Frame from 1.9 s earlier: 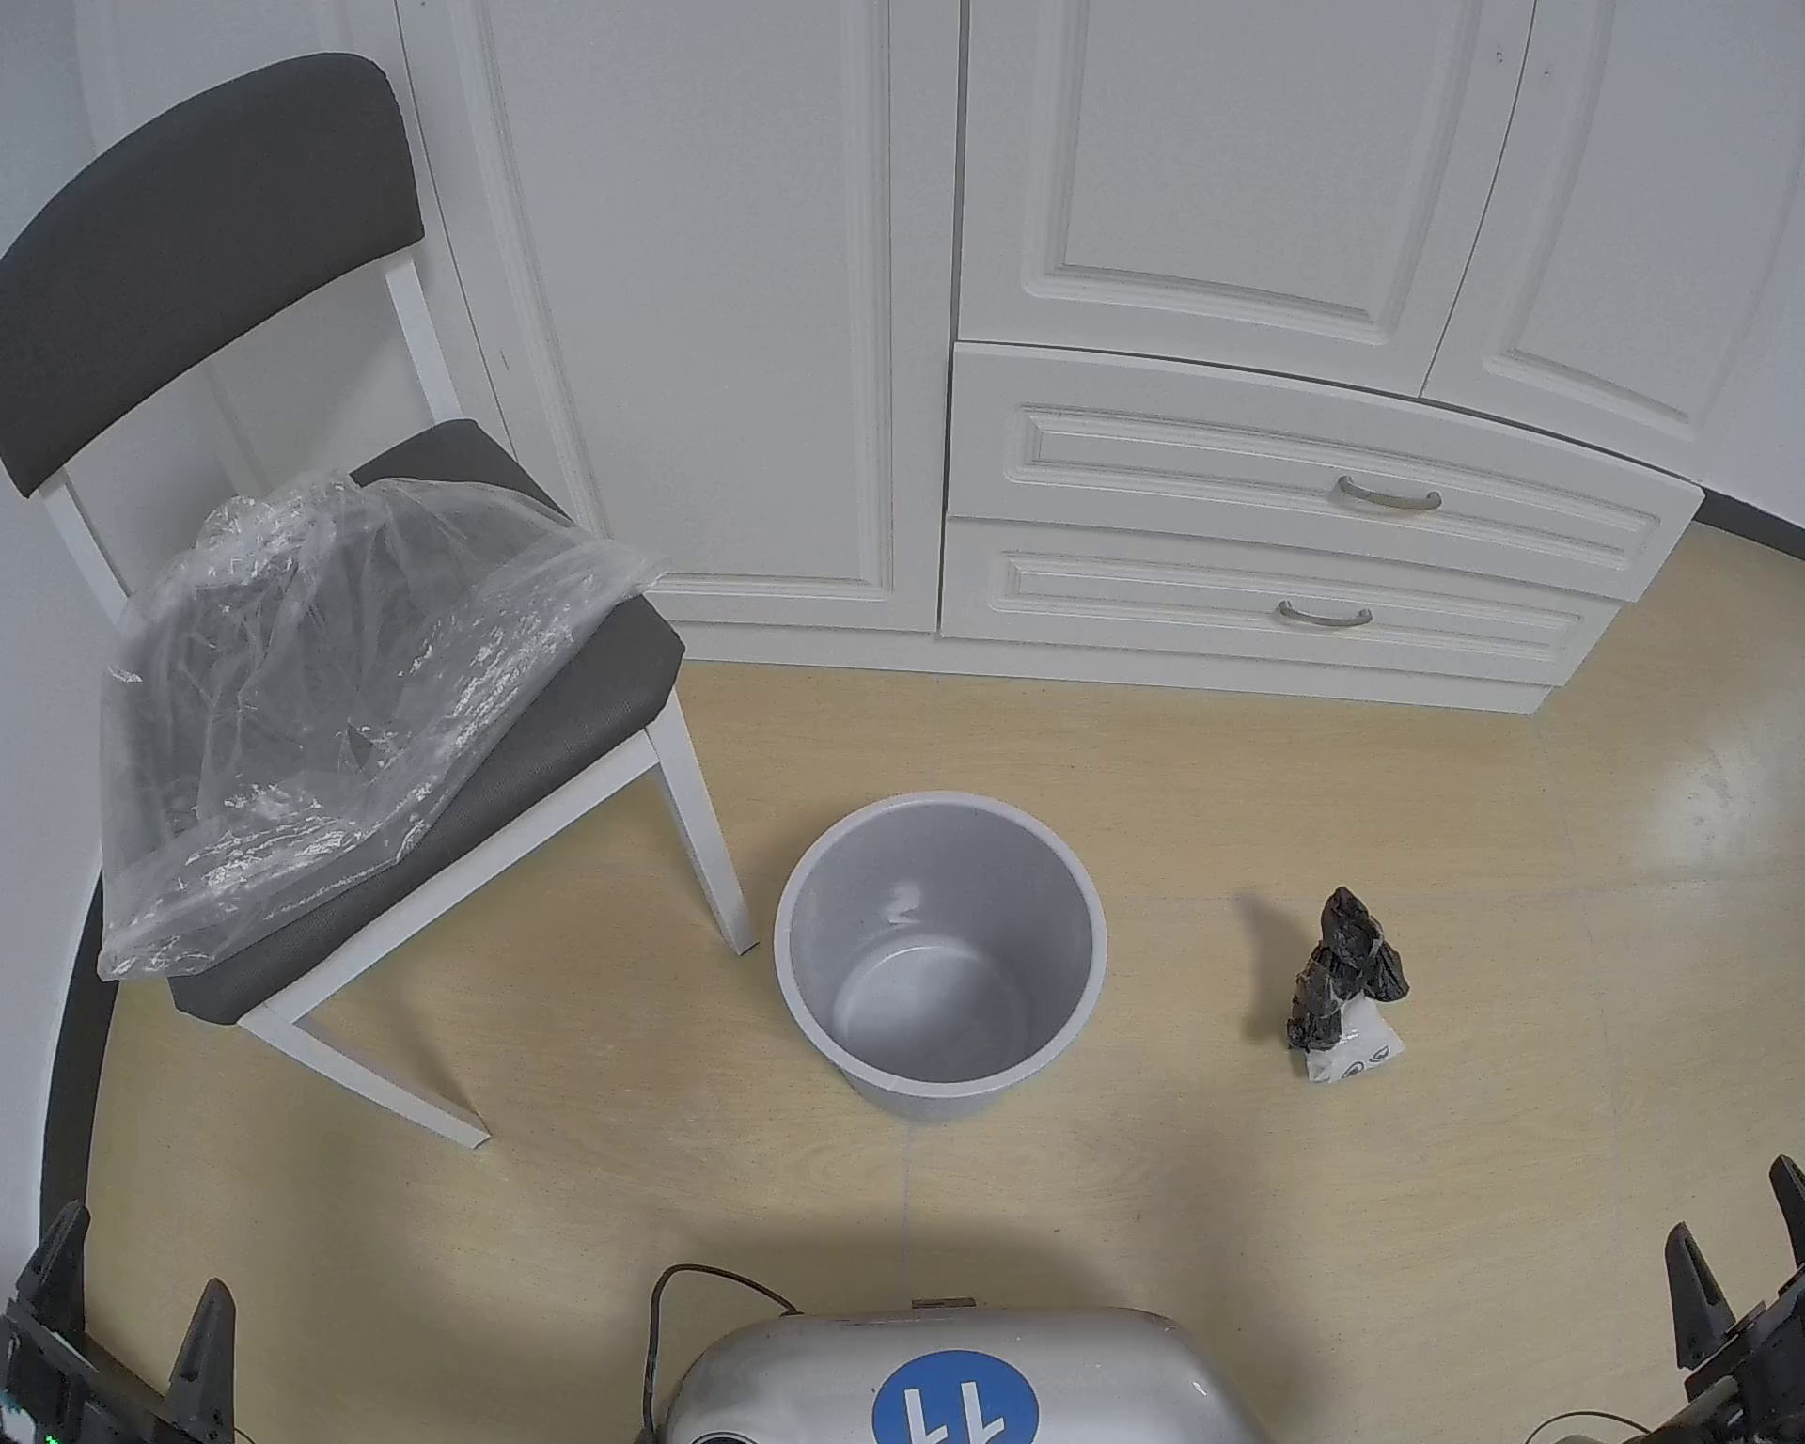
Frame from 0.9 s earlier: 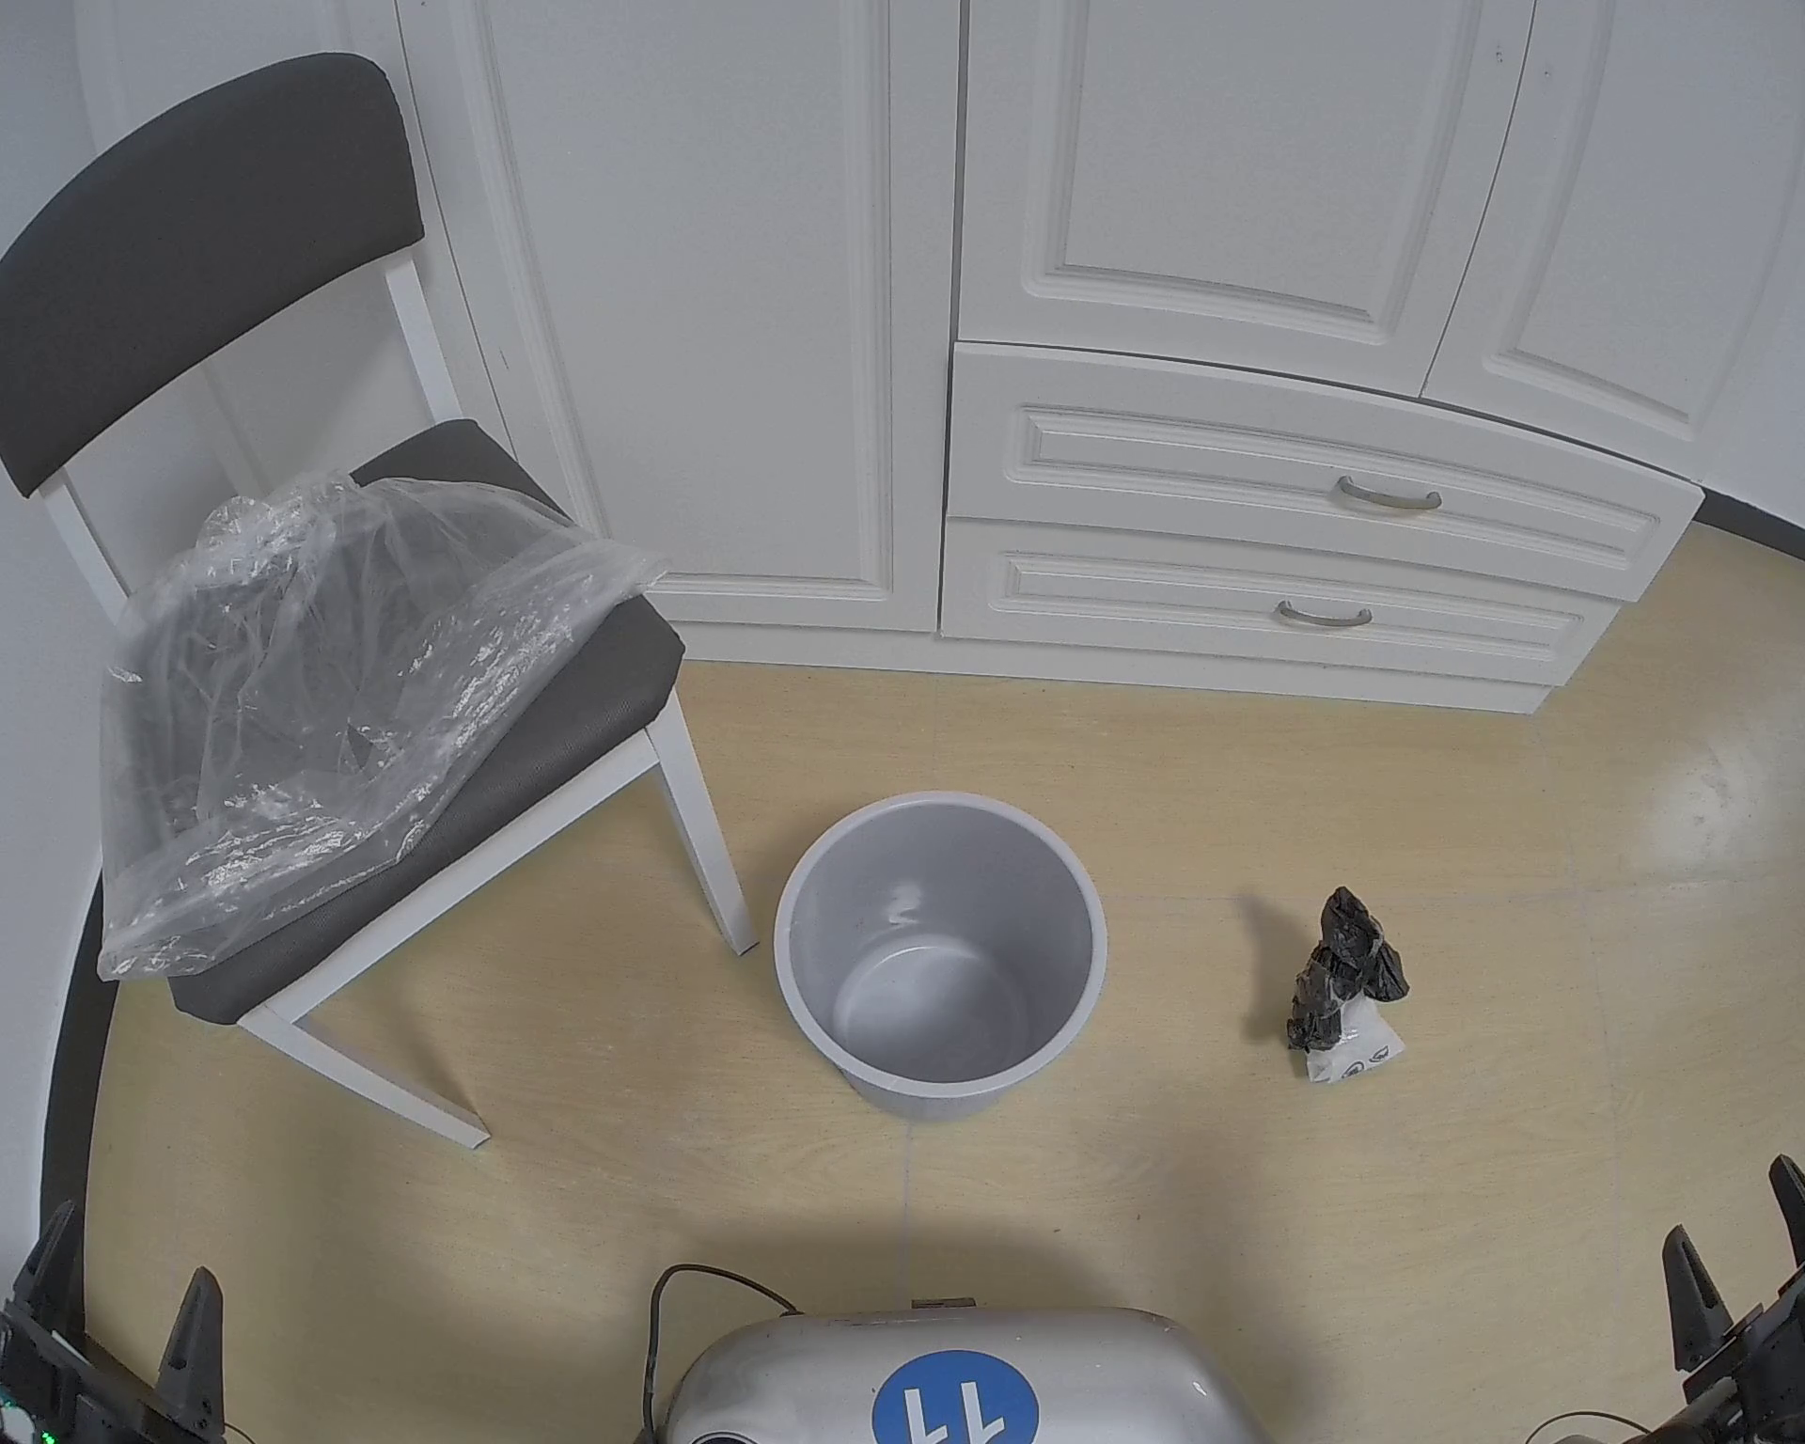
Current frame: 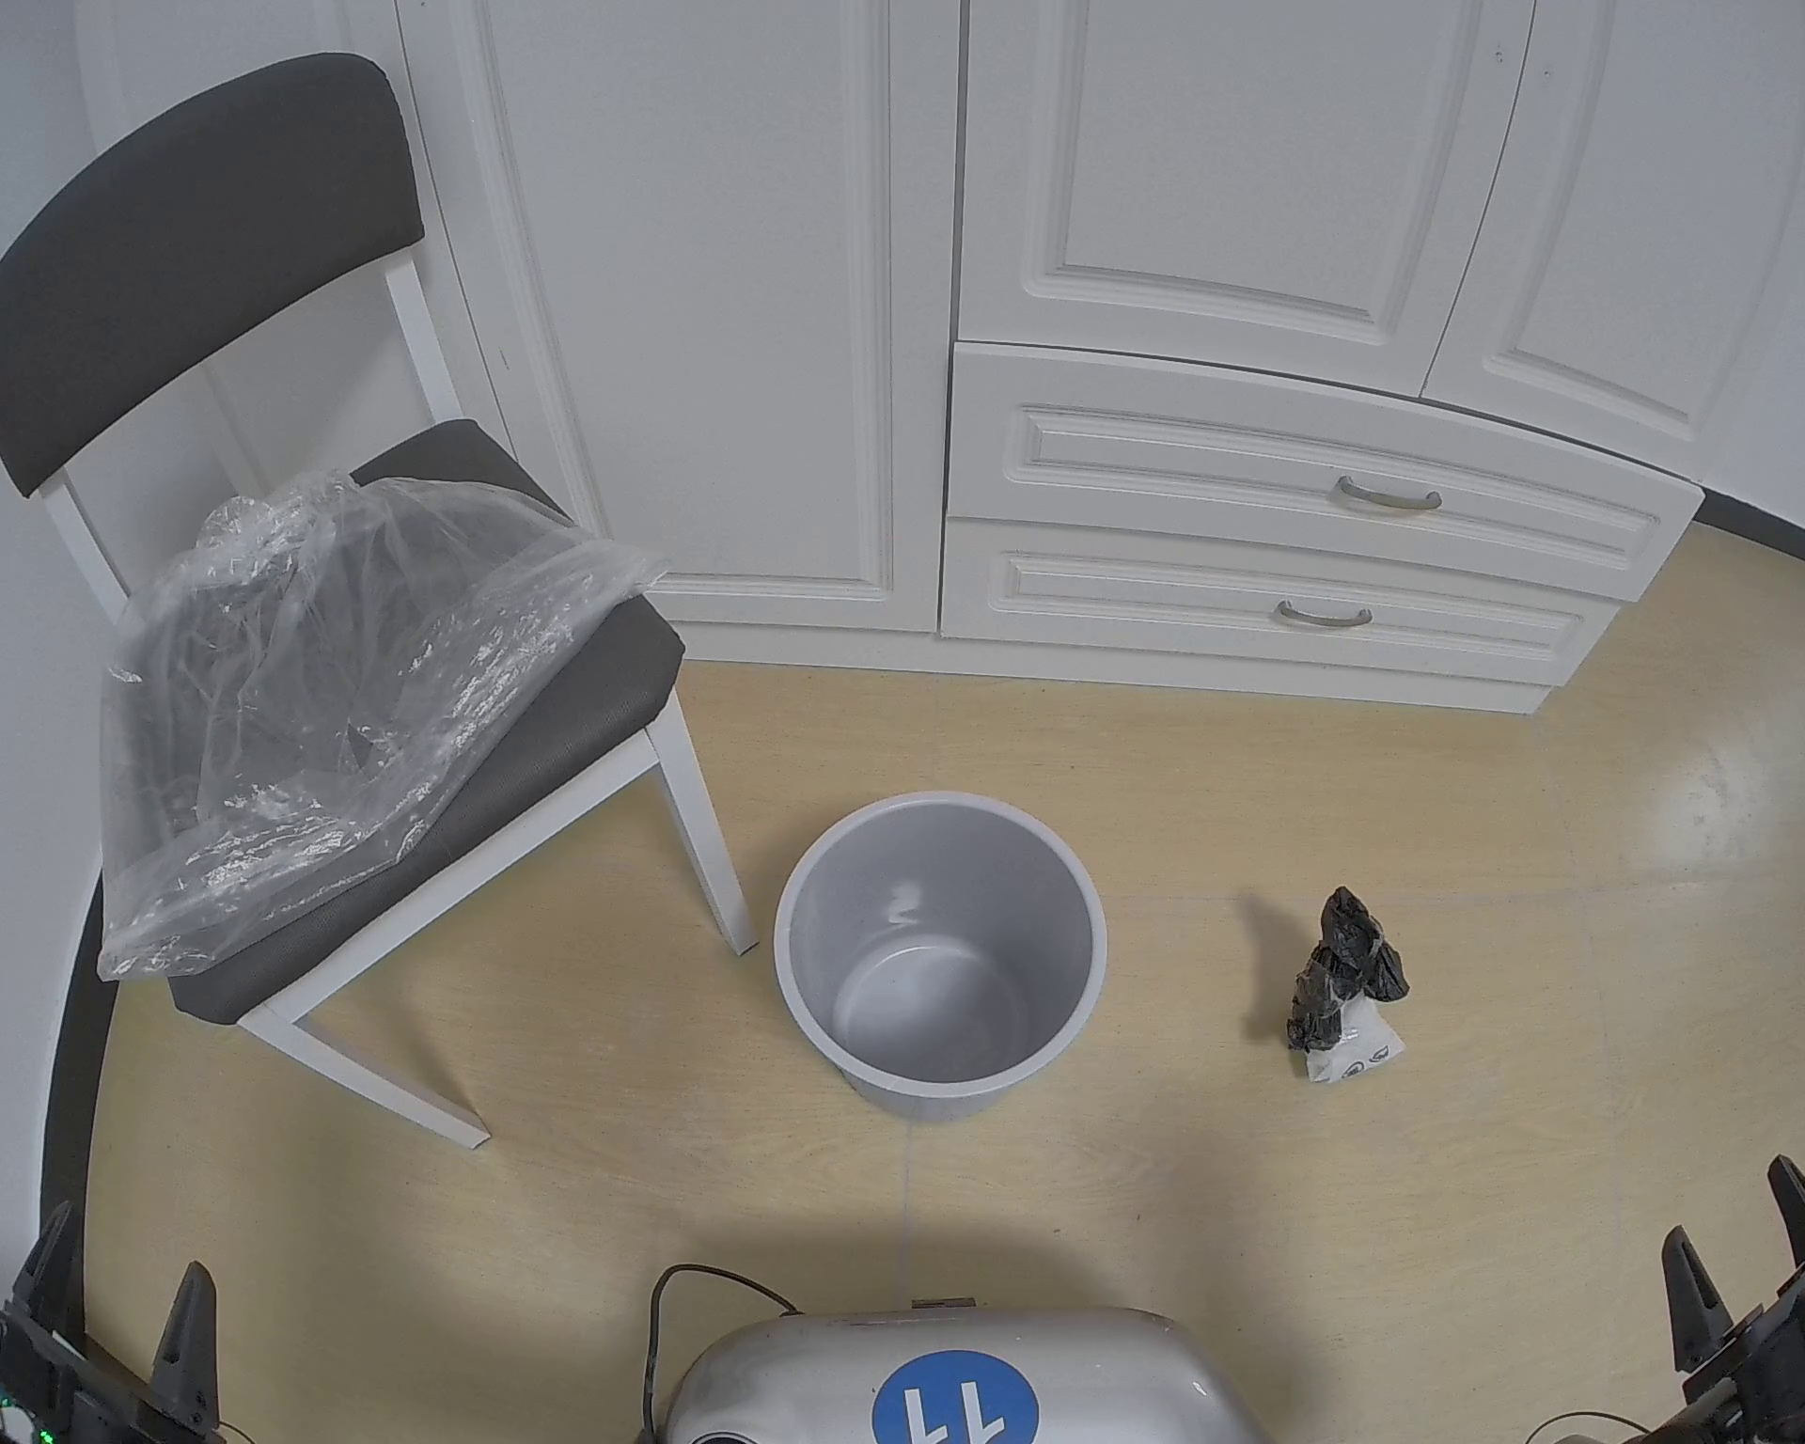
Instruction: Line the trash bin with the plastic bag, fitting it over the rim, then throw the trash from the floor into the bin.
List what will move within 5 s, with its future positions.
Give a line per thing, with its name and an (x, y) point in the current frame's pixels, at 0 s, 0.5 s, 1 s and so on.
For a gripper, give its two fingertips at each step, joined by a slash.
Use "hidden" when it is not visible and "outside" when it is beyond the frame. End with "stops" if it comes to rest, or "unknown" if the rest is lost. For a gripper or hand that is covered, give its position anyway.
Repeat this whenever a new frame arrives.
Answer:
robot's left gripper: (75, 1211)/(198, 1267) (72, 1208)/(198, 1267) outside/(91, 1198) outside/(85, 1026) (24, 1009)/(168, 1085) (34, 1038)/(178, 1122) outside/(134, 1077) (4, 1009)/(136, 1068) (17, 960)/(135, 1005) (49, 986)/(161, 1026) (48, 938)/(159, 963)
robot's right gripper: (1677, 1233)/(1774, 1165) (1675, 1235)/(1777, 1161) (1775, 1147)/outside (1762, 923)/outside (1690, 878)/(1783, 832) (1683, 883)/(1785, 823) (1681, 858)/(1780, 807) (1654, 887)/(1758, 823) (1674, 858)/(1774, 804) (1689, 855)/(1785, 803) (1680, 868)/(1776, 812)

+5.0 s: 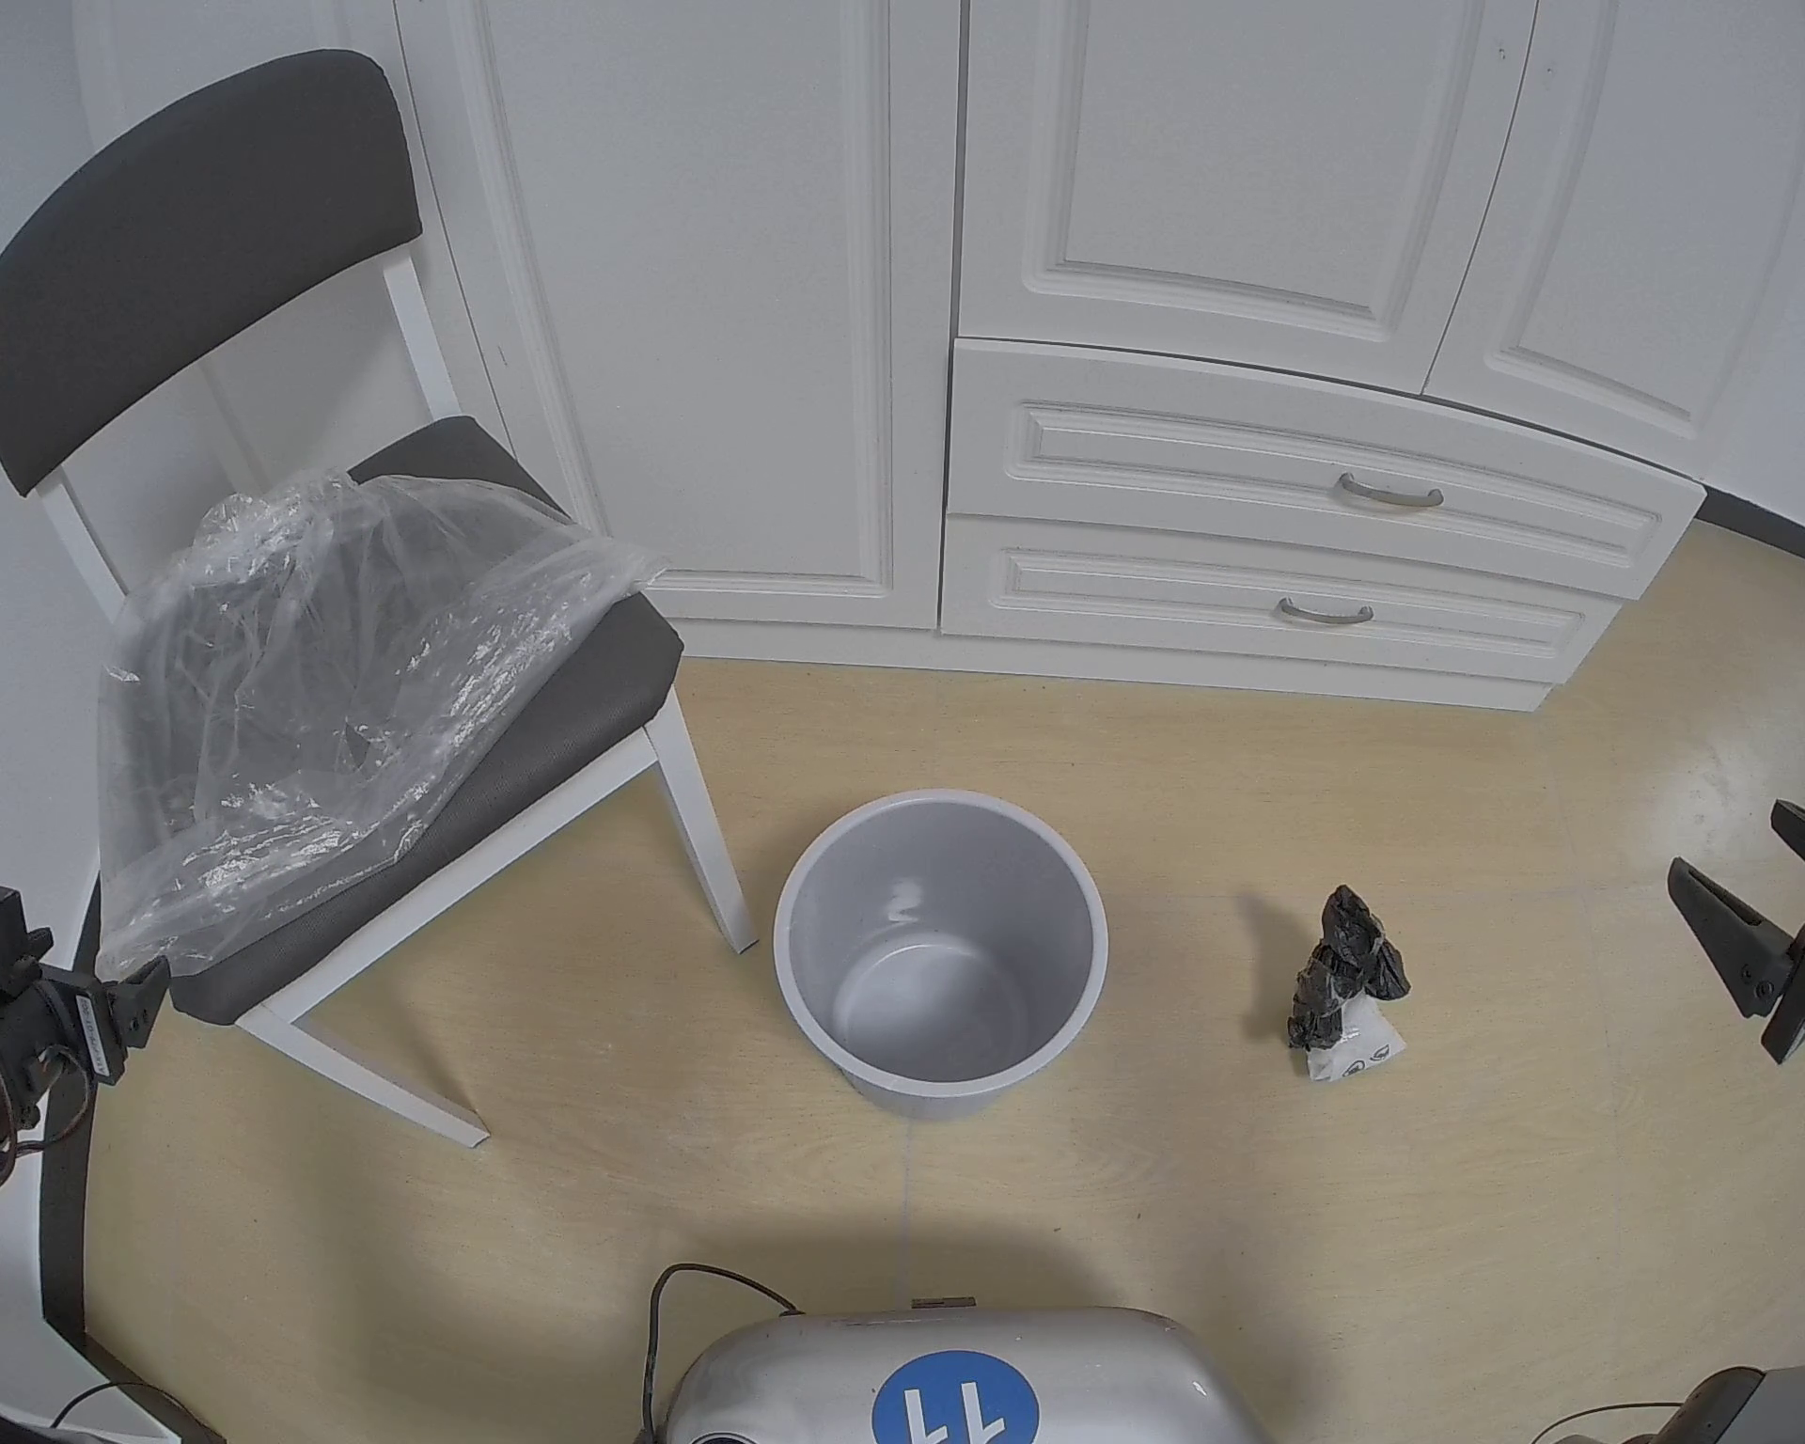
clear plastic bag: (333, 697) (333, 690) (333, 683) (331, 675) (330, 672) (328, 674) (327, 676) (350, 688) (405, 690) (477, 684) (550, 678)
robot's left gripper: (48, 938)/(159, 963) (42, 910)/(150, 928) (47, 904)/(150, 912) (56, 894)/(157, 900) (43, 805)/(139, 792) (68, 833)/(158, 818) (109, 821)/(114, 820) (117, 806)/(123, 806) (179, 608)/(185, 609) (248, 555)/(256, 554) (304, 520)/(312, 520)
robot's right gripper: (1680, 868)/(1776, 812) (1651, 896)/(1747, 834) (1652, 891)/(1746, 829) (1661, 884)/(1754, 823) (1668, 870)/(1759, 811) (1678, 867)/(1765, 805) (1680, 872)/(1767, 809) (1675, 881)/(1763, 812) (1656, 923)/(1750, 840) (1603, 954)/(1705, 864) (1573, 766)/(1654, 741)

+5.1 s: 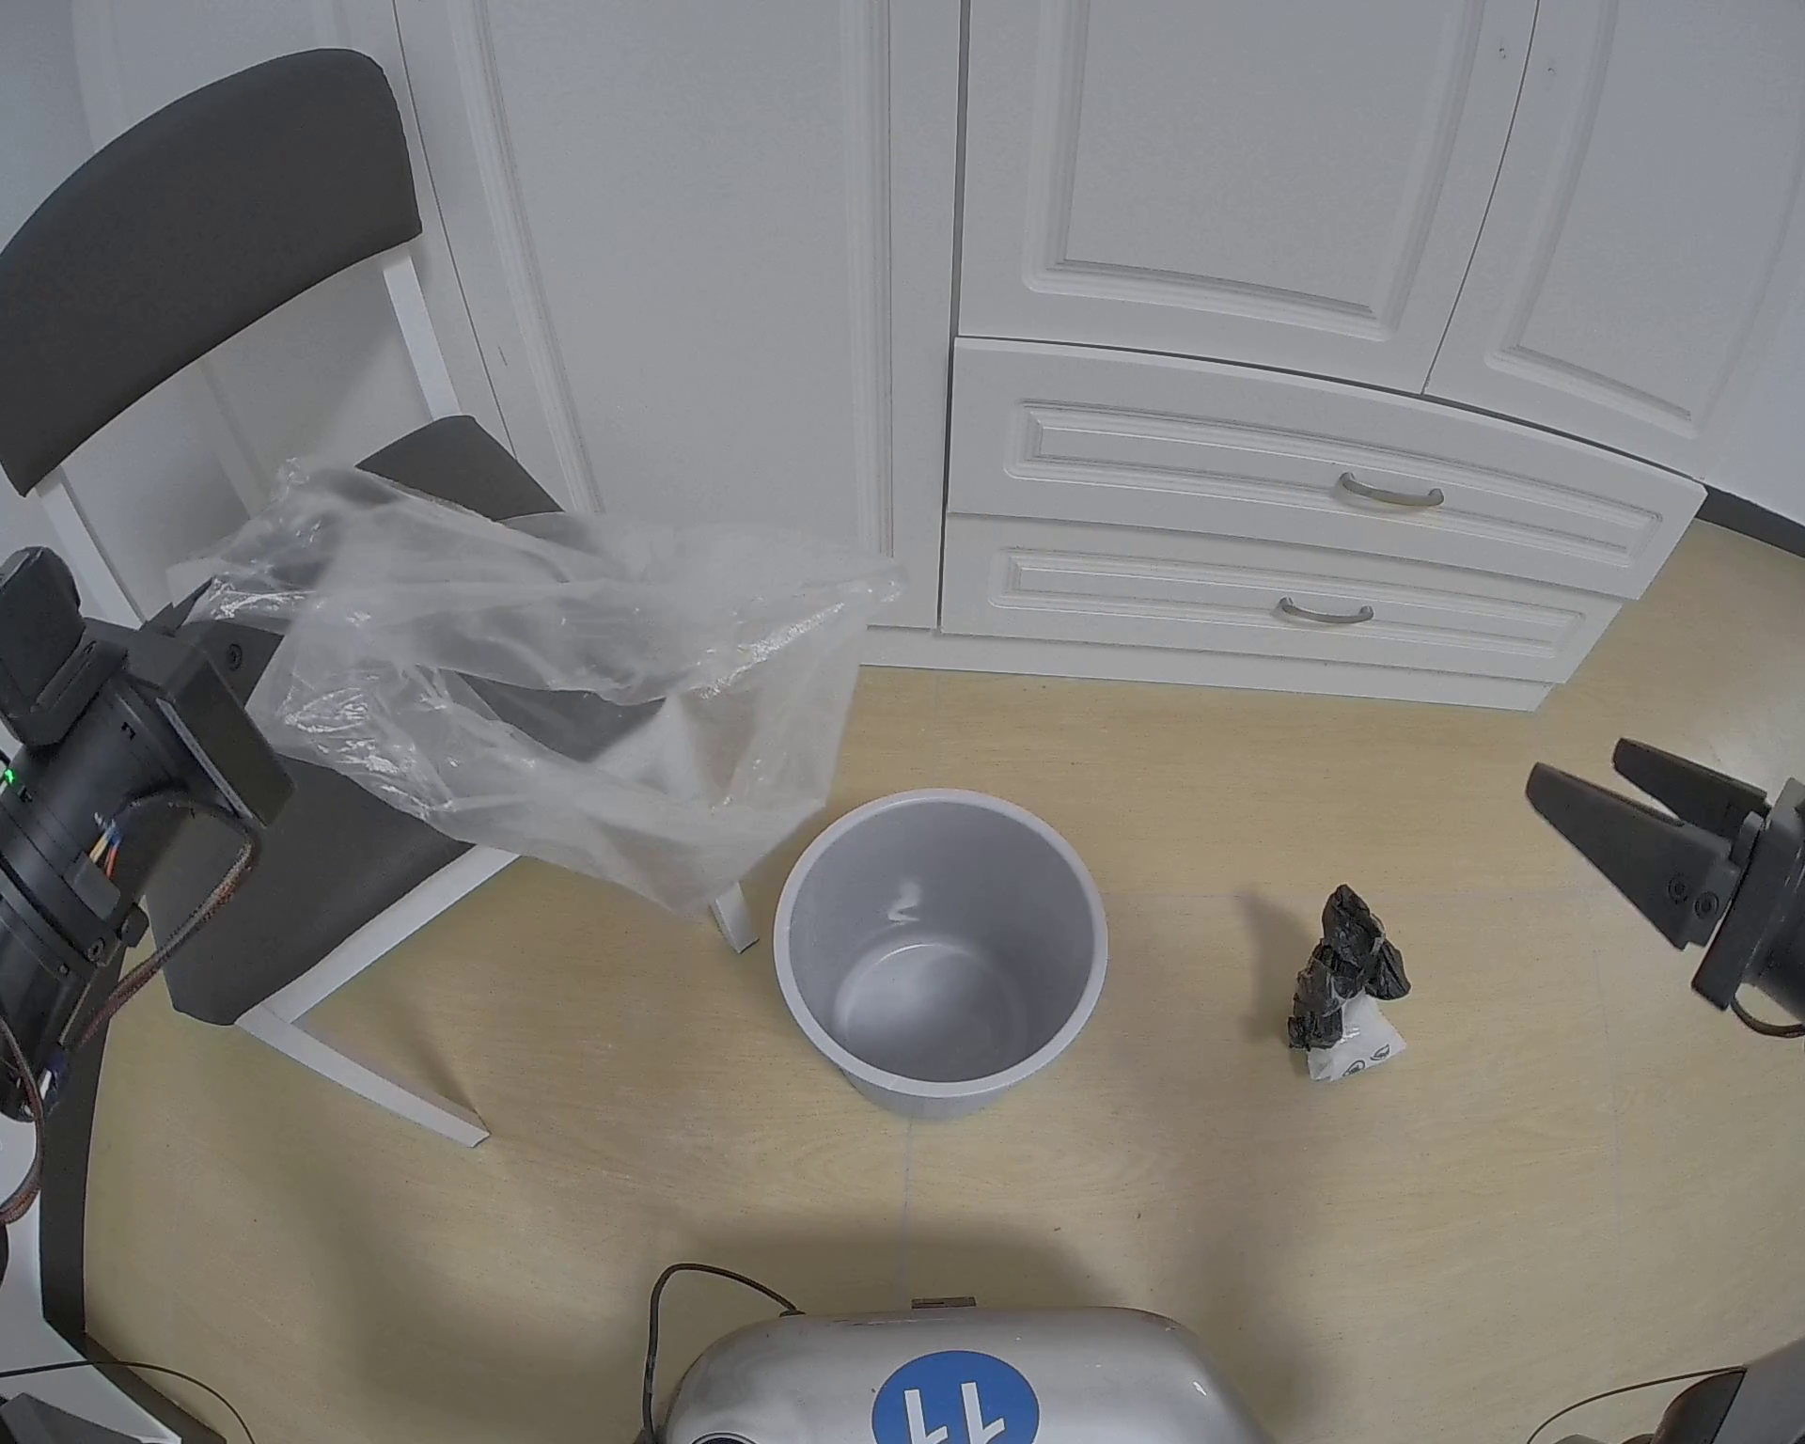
clear plastic bag: (564, 677) (699, 739) (776, 857) (739, 812) (703, 766) (649, 722) (621, 564) (626, 536) (606, 529) (589, 546) (587, 563)
robot's left gripper: (324, 522)/(332, 522) (457, 466)/(467, 468) (478, 463)/(487, 464) (486, 391)/(495, 391) (460, 326)/(469, 324) (404, 203)/(412, 196) (342, 73)/(349, 63) (331, 78)/(339, 68) (307, 92)/(315, 83) (271, 62)/(278, 52) (263, 48)/(270, 37)
robot's right gripper: (1541, 780)/(1620, 753) (1401, 957)/(1503, 881) (1284, 1077)/(1416, 986) (1258, 1123)/(1395, 1026) (1182, 1127)/(1333, 1046) (1077, 1082)/(1246, 1033) (1006, 935)/(1182, 940) (1022, 850)/(1202, 882) (1069, 825)/(1255, 853) (1025, 899)/(1170, 922) (1075, 857)/(1172, 903)

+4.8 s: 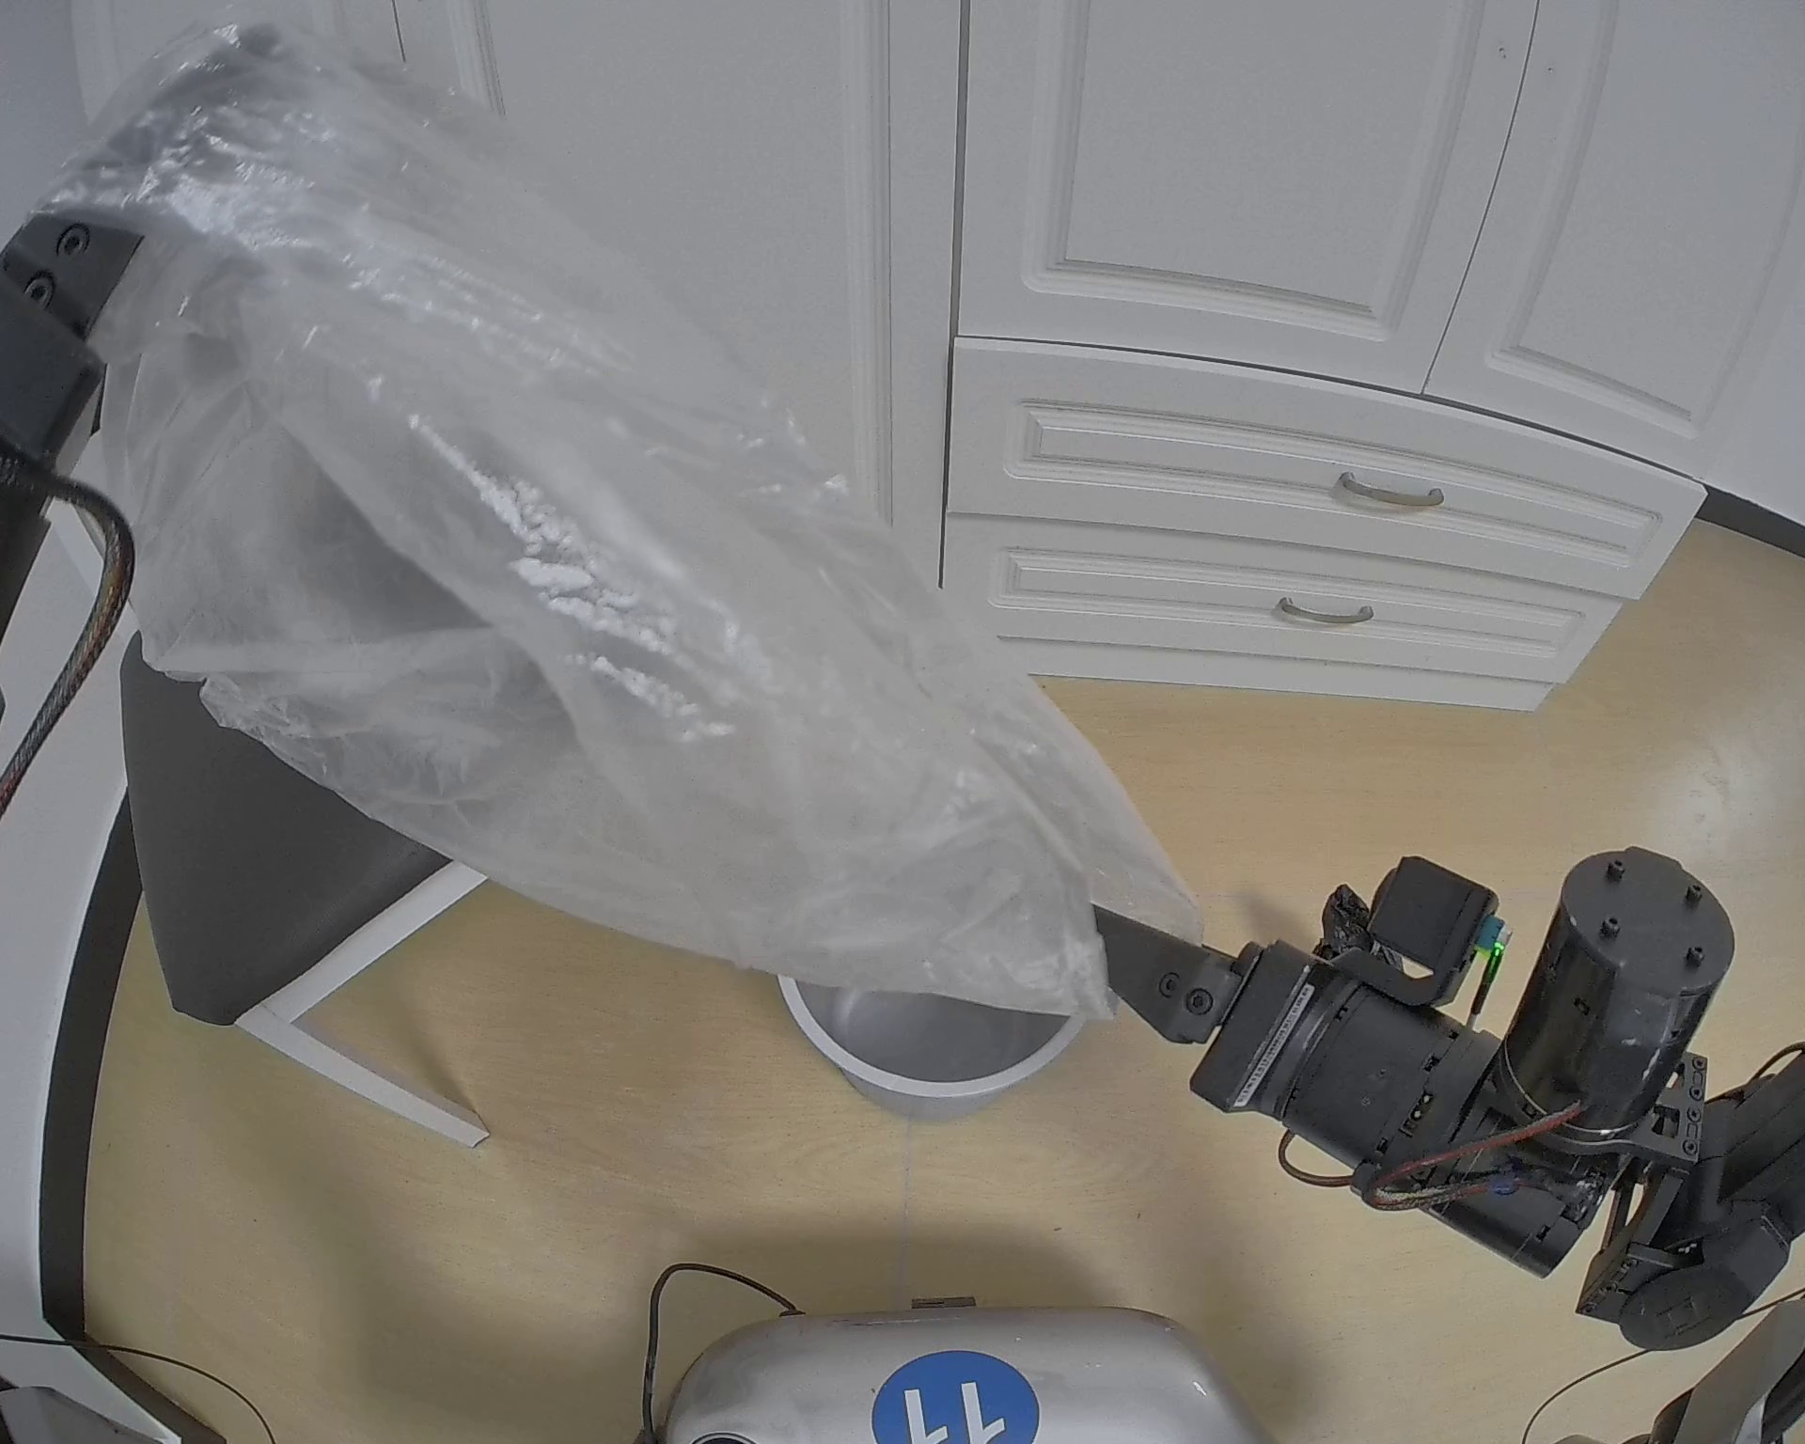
clear plastic bag: (584, 561) (591, 565) (599, 569) (622, 603) (650, 644) (677, 685) (802, 853) (926, 936) (1018, 908) (985, 930) (944, 924)
robot's left gripper: (260, 50)/(267, 40) (279, 41)/(285, 30) (290, 50)/(296, 39) (308, 66)/(316, 55) (316, 69)/(324, 58) (390, 170)/(399, 163) (578, 439)/(592, 441) (700, 592)/(714, 596) (734, 668)/(746, 673) (599, 759)/(610, 764) (555, 756)/(564, 761)
robot's right gripper: (1056, 905)/(1171, 944) (1039, 950)/(1145, 966) (1021, 984)/(1135, 991) (1019, 985)/(1139, 983) (1066, 976)/(1109, 976) (1097, 957)/(1103, 957) (1123, 965)/(1130, 963) (1223, 850)/(1232, 847) (1334, 776)/(1343, 774) (1316, 812)/(1325, 811) (1318, 875)/(1327, 872)

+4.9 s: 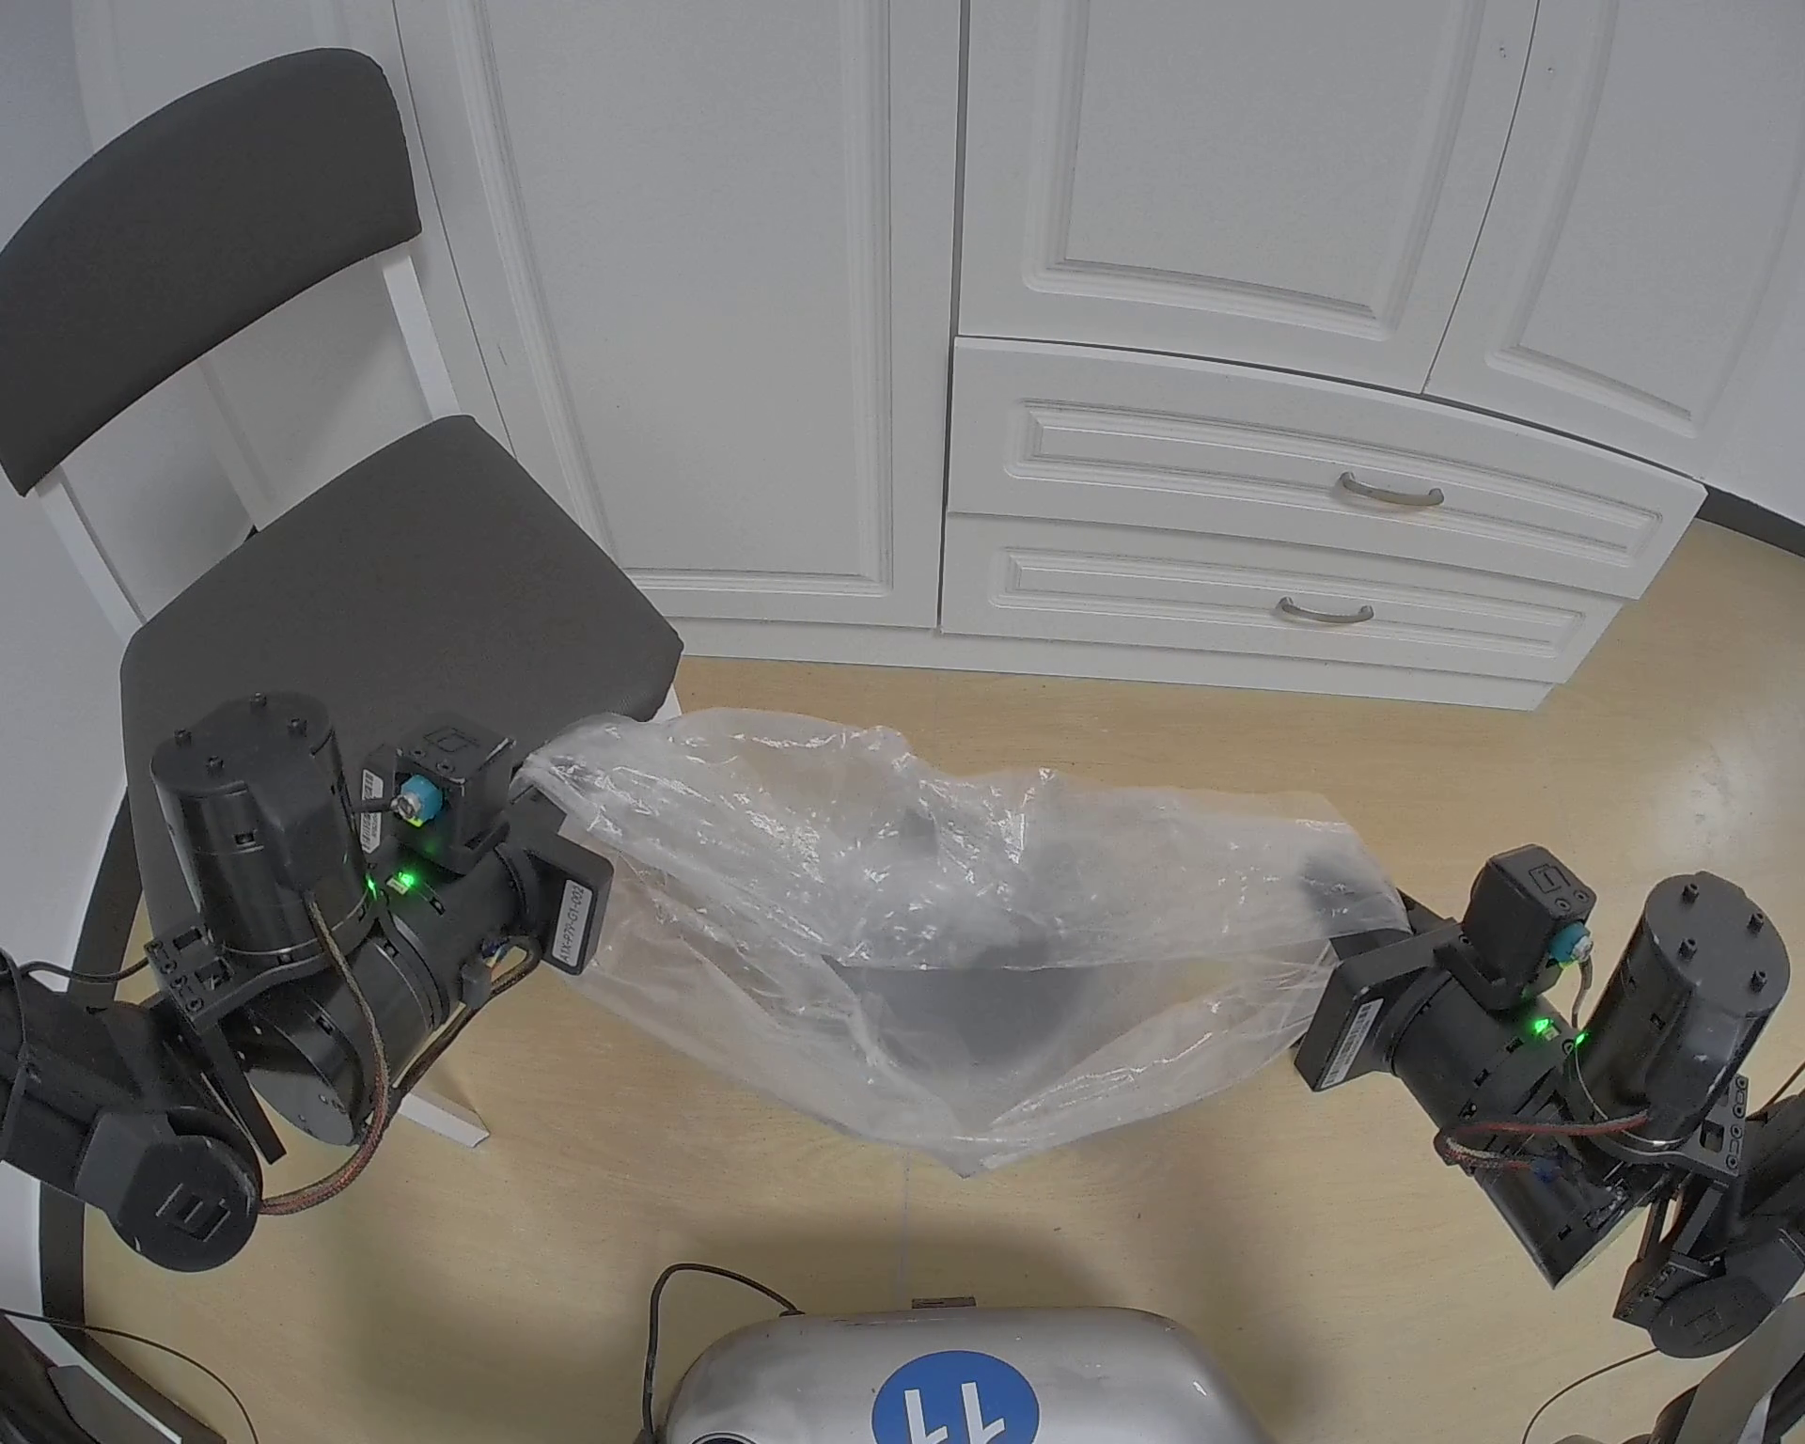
clear plastic bag: (945, 925) (943, 920) (941, 915) (948, 927) (990, 1009) (998, 1044) (953, 1010) (994, 1007) (1035, 1005) (1021, 975) (1026, 972)
robot's left gripper: (568, 757)/(578, 762) (530, 743)/(540, 748) (517, 738)/(527, 741) (592, 725)/(603, 730) (853, 765)/(865, 772) (923, 845)/(934, 852) (883, 828)/(894, 834) (927, 872)/(938, 878) (997, 860)/(1006, 864) (876, 778)/(885, 780) (958, 849)/(966, 850)
robot's right gripper: (1314, 863)/(1322, 860) (1337, 888)/(1346, 887) (1360, 893)/(1369, 892) (1335, 894)/(1344, 892) (1248, 955)/(1257, 951) (1111, 942)/(1119, 941) (1071, 919)/(1077, 920) (1109, 912)/(1115, 913) (1166, 879)/(1171, 881) (1161, 870)/(1166, 872) (1168, 836)/(1173, 838)

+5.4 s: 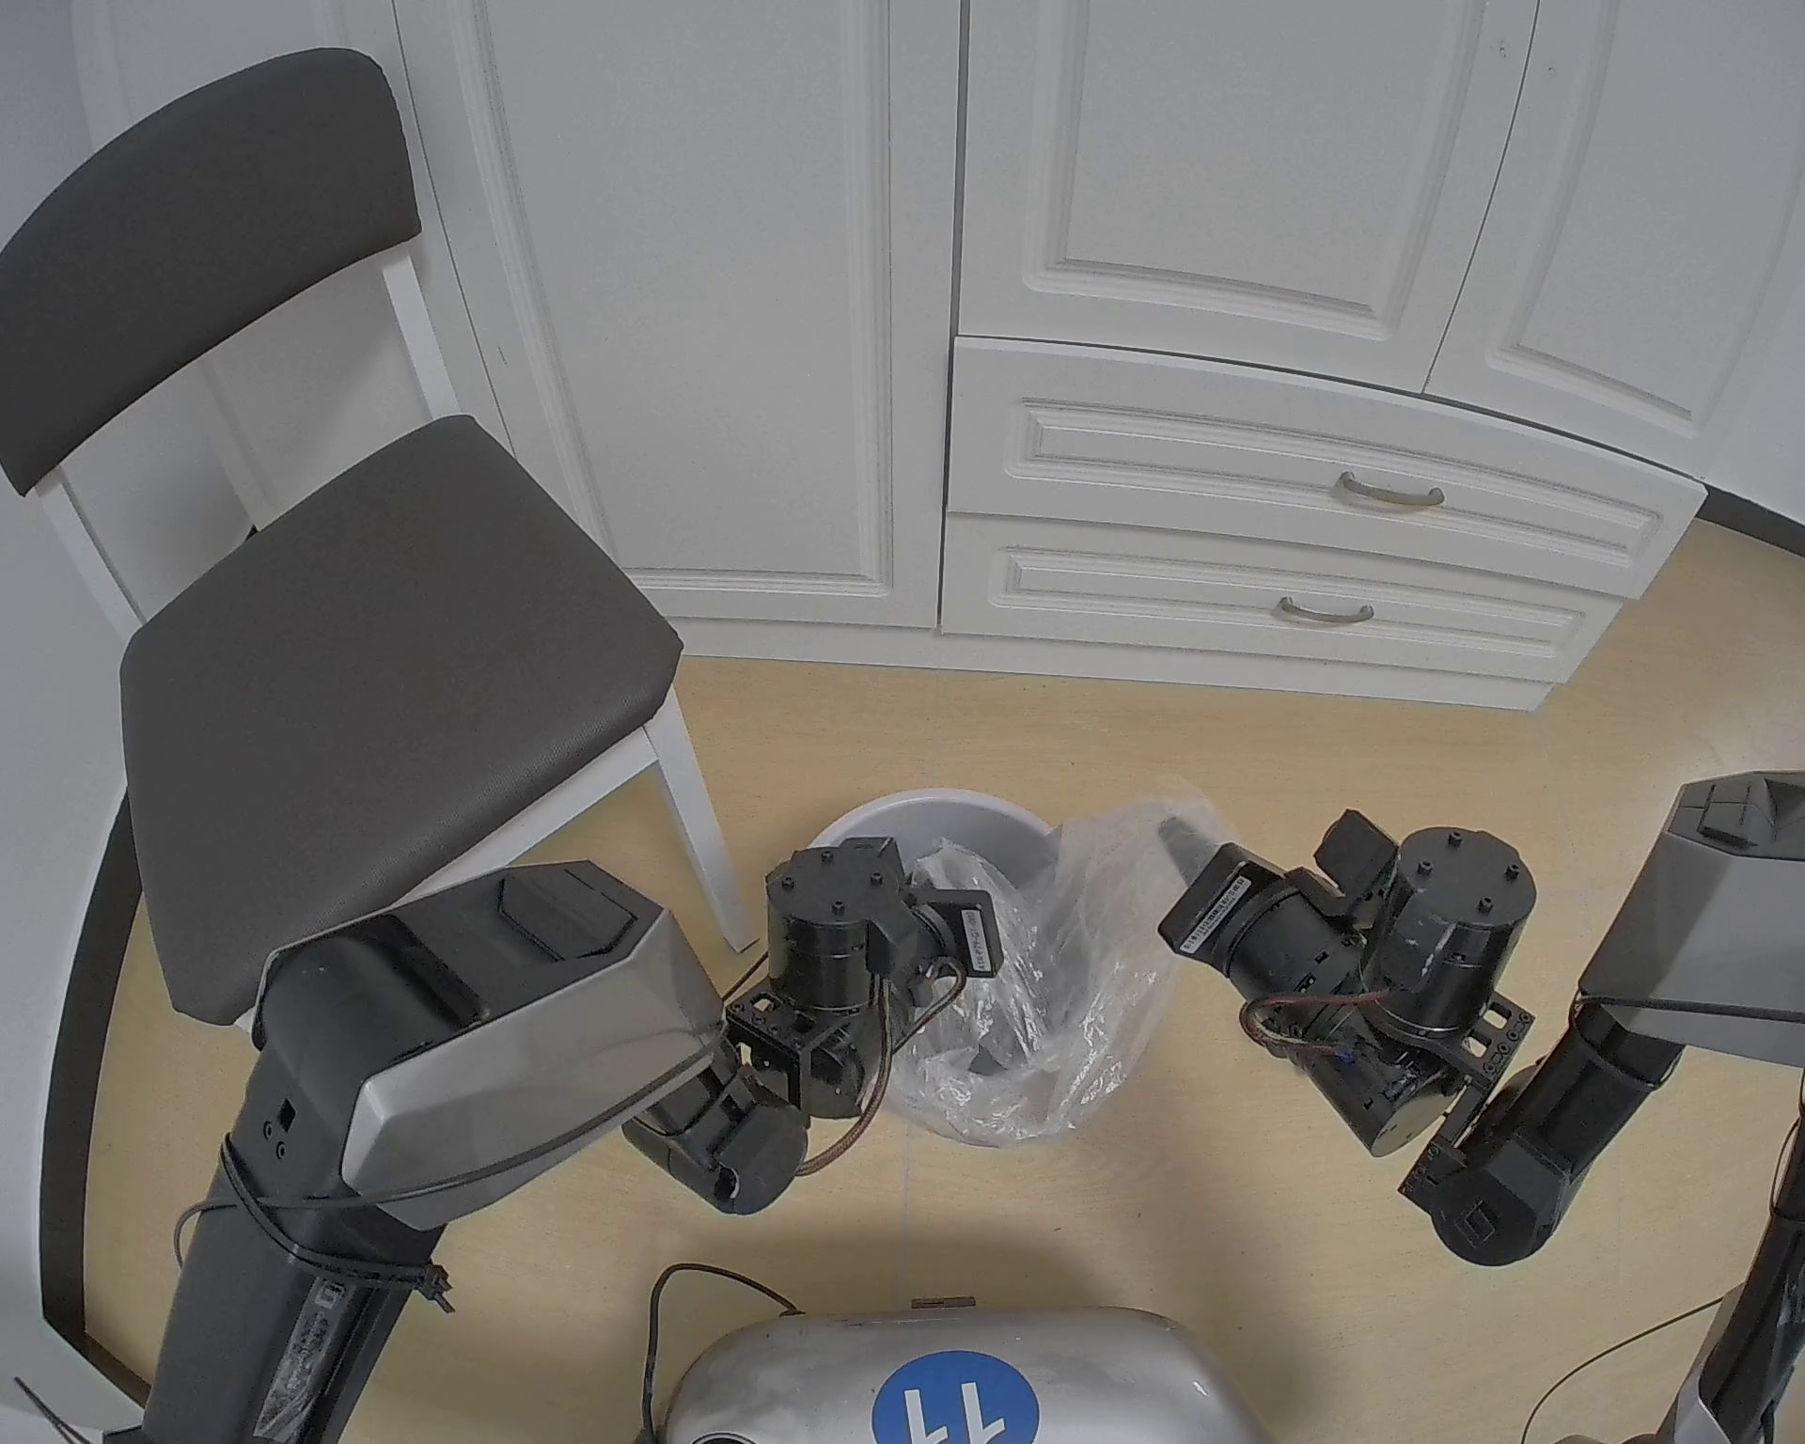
clear plastic bag: (1035, 970) (1007, 937) (989, 949) (987, 1014) (989, 1047) stops
robot's left gripper: (947, 856)/(955, 856) (852, 783)/(858, 783) (811, 792)/(818, 792) (775, 885)/(782, 887) (718, 910)/(725, 913) (729, 947)/(736, 950) (753, 906)/(760, 908) (731, 921)/(738, 923) (730, 902)/(737, 904) (735, 893)/(742, 895) (746, 891)/(753, 893)
robot's right gripper: (1169, 825)/(1174, 827) (1178, 832)/(1184, 835) (1202, 867)/(1208, 869) (1217, 1024)/(1224, 1023) (1283, 1099)/(1290, 1096) (1281, 1129)/(1287, 1126) (1235, 1089)/(1241, 1087) (1250, 1108)/(1256, 1106) (1206, 1132)/(1299, 1096) (1168, 1180)/(1285, 1098) (1151, 1036)/(1290, 971)

